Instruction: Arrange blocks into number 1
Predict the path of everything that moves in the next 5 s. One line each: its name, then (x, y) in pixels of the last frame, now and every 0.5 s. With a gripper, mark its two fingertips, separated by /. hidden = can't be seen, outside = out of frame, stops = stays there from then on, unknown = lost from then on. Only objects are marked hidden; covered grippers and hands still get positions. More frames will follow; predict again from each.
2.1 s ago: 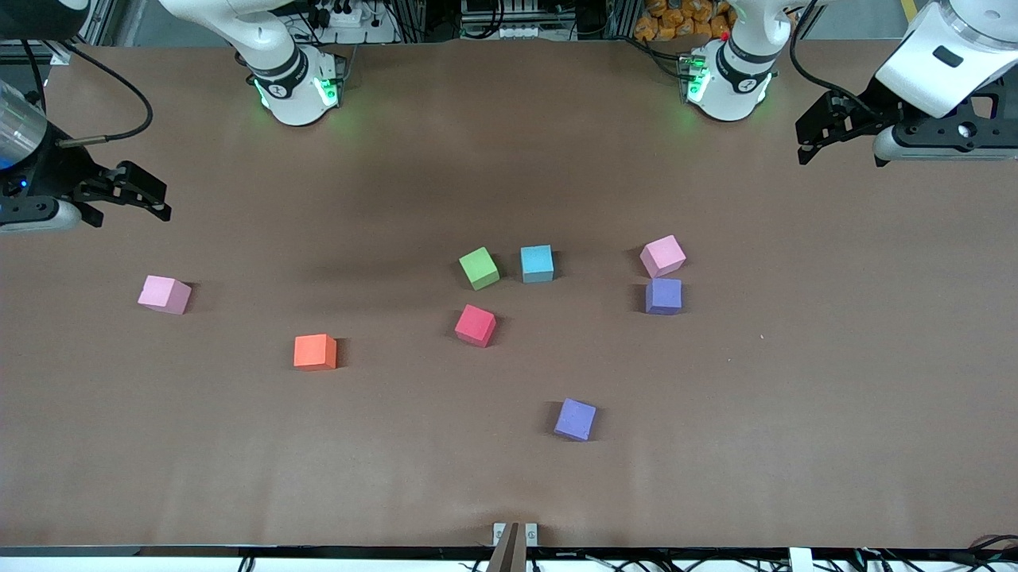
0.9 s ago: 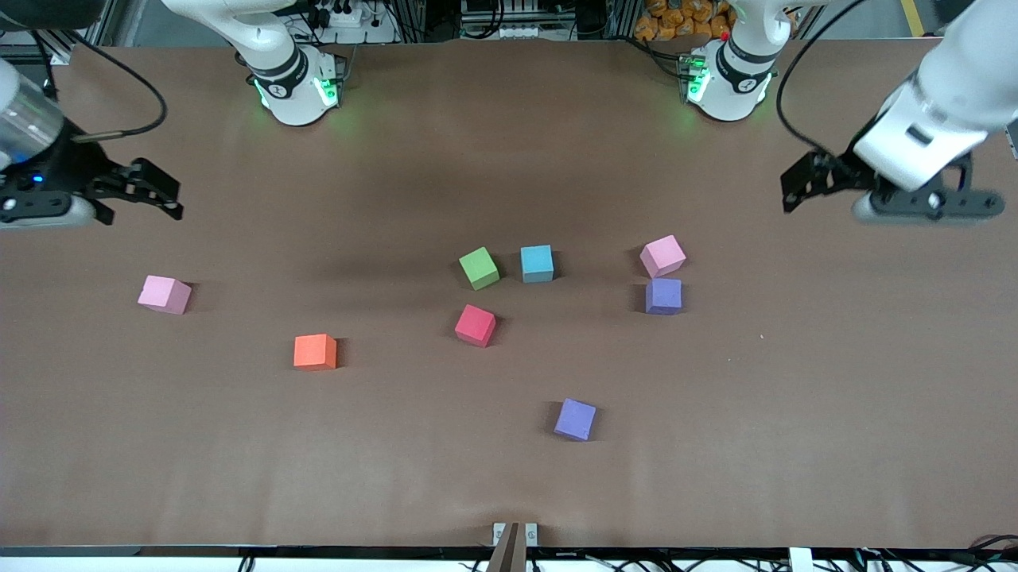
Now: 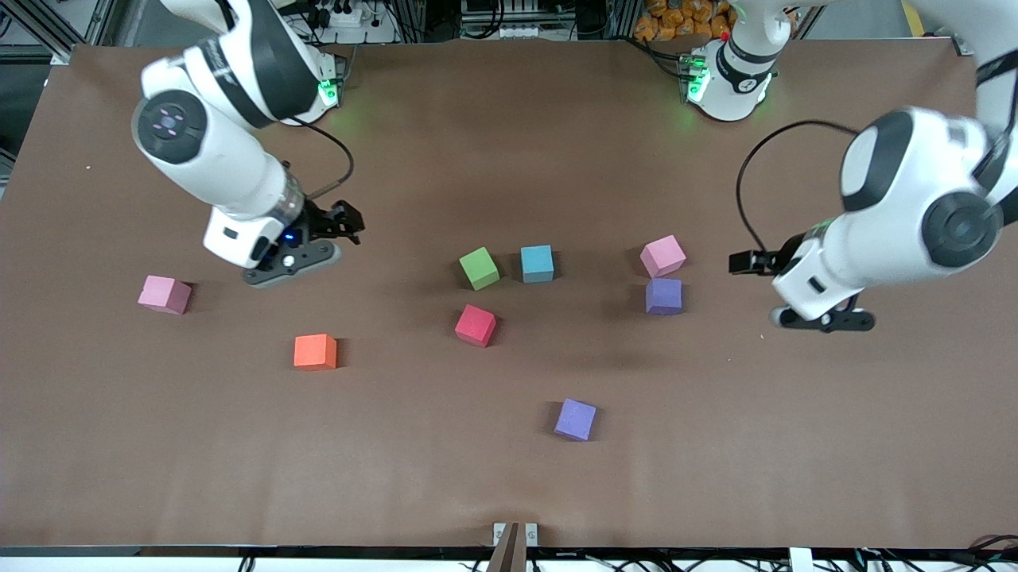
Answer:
green block: (479, 267) (479, 267) (479, 267) (479, 267) (479, 267) (479, 267) (479, 264) (492, 237) (517, 191) (514, 166) (512, 161)
robot's left gripper: (736, 271)/(789, 272) (687, 296)/(735, 292) (666, 299)/(713, 297) (647, 294)/(692, 295) (651, 296)/(695, 297) (647, 296)/(690, 297) (644, 295)/(686, 296) (654, 298)/(680, 298) (658, 304)/(684, 304) (611, 283)/(637, 282) (564, 252)/(590, 249)
robot's right gripper: (305, 258)/(356, 241) (386, 262)/(431, 247) (427, 267)/(467, 250) (444, 267)/(482, 249) (450, 272)/(487, 255) (456, 272)/(492, 257) (465, 269)/(489, 260) (473, 232)/(499, 228) (499, 182)/(524, 180) (499, 160)/(523, 158) (496, 154)/(523, 153)

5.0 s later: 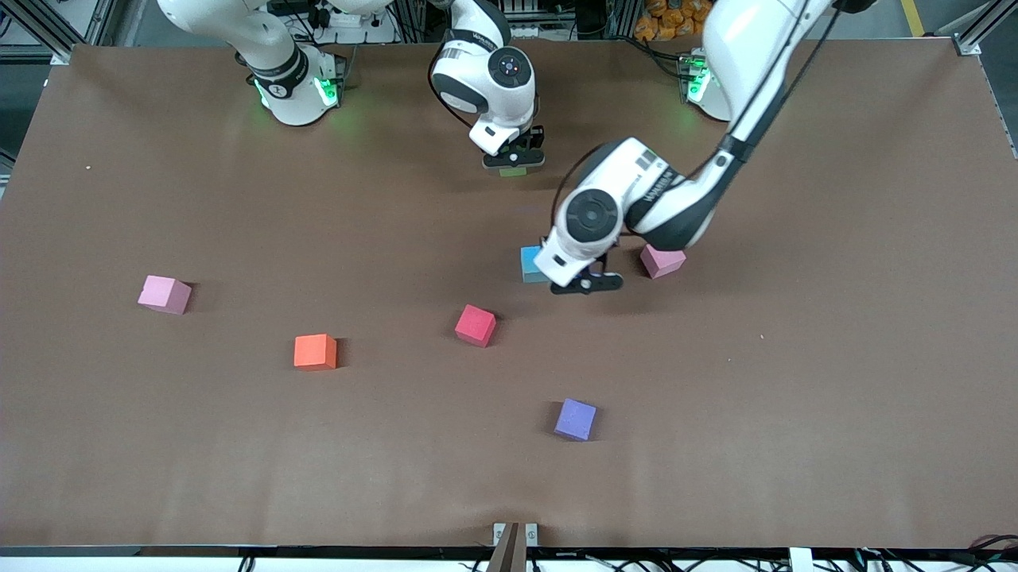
purple block: hidden hidden (555, 248) hidden hidden (508, 206) (510, 203) (511, 200) hidden hidden hidden
robot's left gripper: (564, 251)/(589, 249) (541, 233)/(565, 230) (535, 225)/(560, 223) (506, 204)/(530, 202) (501, 203)/(524, 202) (496, 187)/(519, 185) (503, 187)/(525, 185) (504, 186)/(526, 184) (503, 181)/(524, 180) (496, 181)/(532, 179) (507, 219)/(547, 214)
robot's right gripper: (496, 154)/(523, 152) (482, 158)/(522, 155) (441, 133)/(487, 129) (341, 171)/(395, 169) (257, 213)/(312, 216) (243, 238)/(298, 243) stops

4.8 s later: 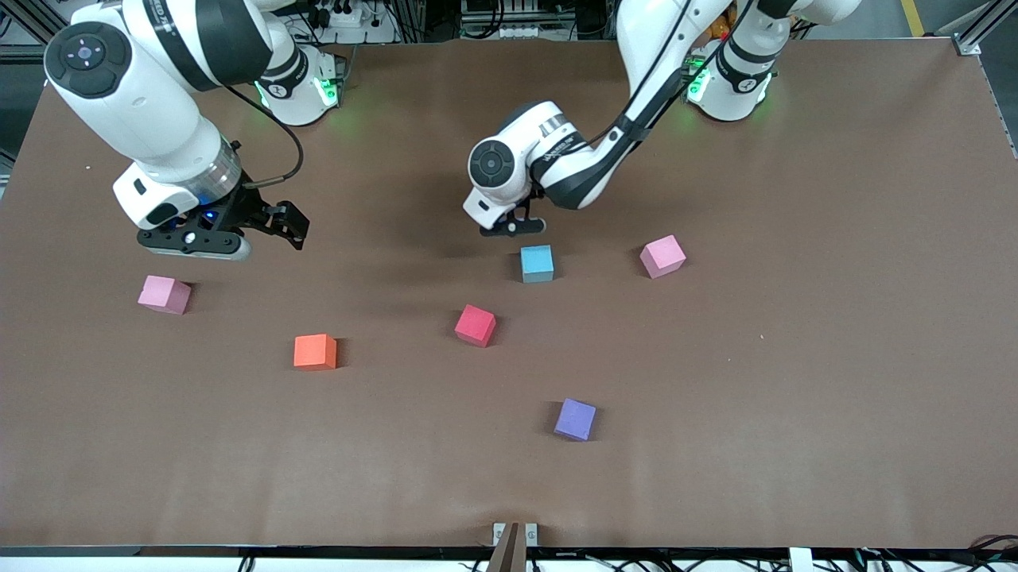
light blue block: (538, 264) hidden hidden hidden hidden hidden hidden hidden hidden (512, 207) (512, 207)
robot's left gripper: (498, 197)/(537, 194) (521, 245)/(562, 239) (517, 270)/(557, 263) (525, 274)/(551, 270) (516, 261)/(541, 257) (509, 238)/(532, 235) (502, 223)/(525, 222) (501, 218)/(524, 217) (493, 214)/(530, 211) (528, 266)/(569, 256) (621, 299)/(661, 281)
robot's right gripper: (242, 240)/(298, 245) (244, 242)/(300, 246) (246, 249)/(302, 253) (255, 266)/(310, 270) (261, 276)/(314, 279) (259, 278)/(312, 281) (262, 280)/(314, 284) (267, 287)/(319, 291) (271, 291)/(323, 294) (275, 292)/(327, 295) (327, 296)/(377, 304)

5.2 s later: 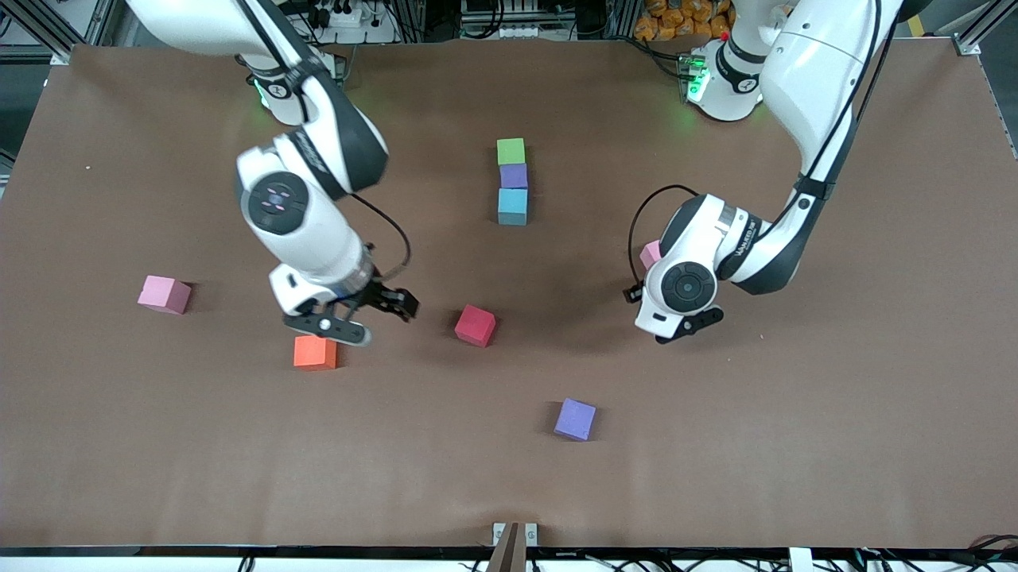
red block: (476, 326) (476, 326) (476, 326) (476, 326) (477, 324) (497, 293) (504, 253) (505, 243) (508, 240) stops
pink block: (663, 256) (663, 256) (663, 257) (663, 258) (663, 259) (663, 259) (662, 264) (651, 292) hidden hidden hidden
robot's left gripper: (638, 291)/(678, 274) (650, 273)/(689, 254) (646, 276)/(682, 255) (646, 271)/(681, 250) (646, 267)/(681, 246) (646, 266)/(680, 246) (651, 269)/(675, 256) (633, 299)/(658, 287) (602, 312)/(628, 303) (590, 316)/(616, 308) (591, 318)/(618, 310)
robot's right gripper: (357, 306)/(404, 317) (414, 323)/(457, 336) (440, 330)/(481, 342) (450, 324)/(490, 336) (464, 327)/(490, 334) (487, 291)/(514, 295) (488, 254)/(515, 255) (487, 246)/(513, 246) (495, 241)/(521, 241) stops

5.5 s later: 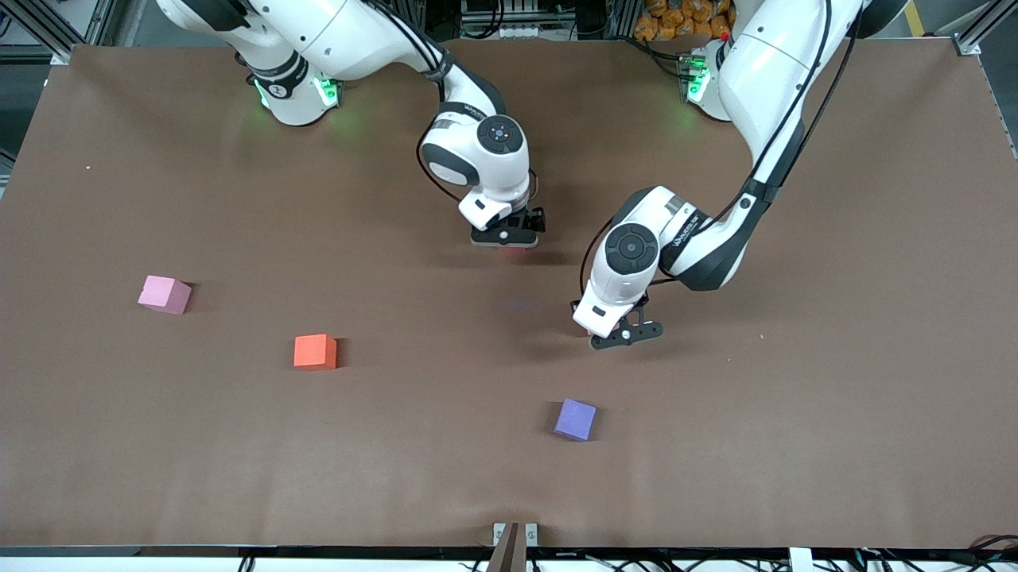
pink block: hidden hidden hidden (535, 277) (524, 270) (520, 266) (517, 263) stops
robot's left gripper: (590, 319)/(617, 313) (561, 302)/(588, 297) (534, 294)/(561, 288) (515, 279)/(542, 275) (508, 271)/(534, 268) (504, 267)/(530, 264) (501, 265)/(527, 262) (499, 262)/(525, 259) (490, 262)/(531, 258) (538, 292)/(584, 279) (695, 332)/(744, 309)
robot's right gripper: (489, 237)/(528, 239) (437, 275)/(482, 278) (288, 292)/(340, 292) (108, 252)/(167, 252) (41, 218)/(105, 216) (31, 214)/(97, 211) (33, 214)/(100, 211) (34, 214)/(100, 211) (38, 213)/(103, 209) (46, 208)/(110, 203) (47, 206)/(110, 201)

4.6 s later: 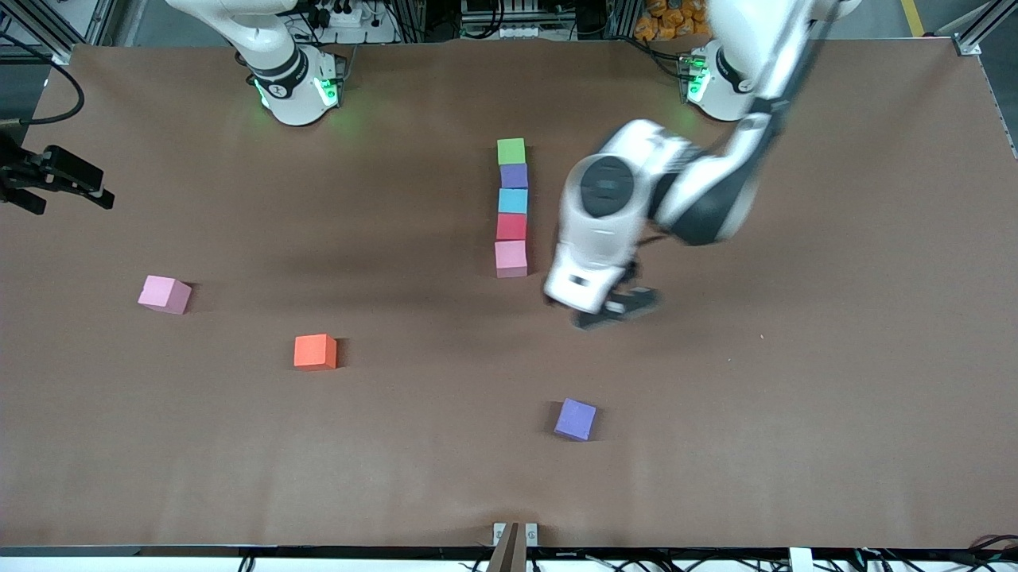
robot's left gripper: (568, 305)/(615, 289) (709, 328)/(758, 303) (745, 267)/(797, 248) (775, 239)/(833, 229) (805, 224)/(870, 217) (828, 190)/(900, 189) stops
robot's right gripper: (46, 207)/(110, 203) (46, 206)/(109, 202) (43, 207)/(106, 203) (36, 210)/(98, 207) (42, 215)/(104, 212) (15, 198)/(81, 195) (26, 178)/(91, 173) (31, 194)/(97, 188) (54, 208)/(118, 200) (67, 211)/(131, 202) (66, 211)/(130, 202)

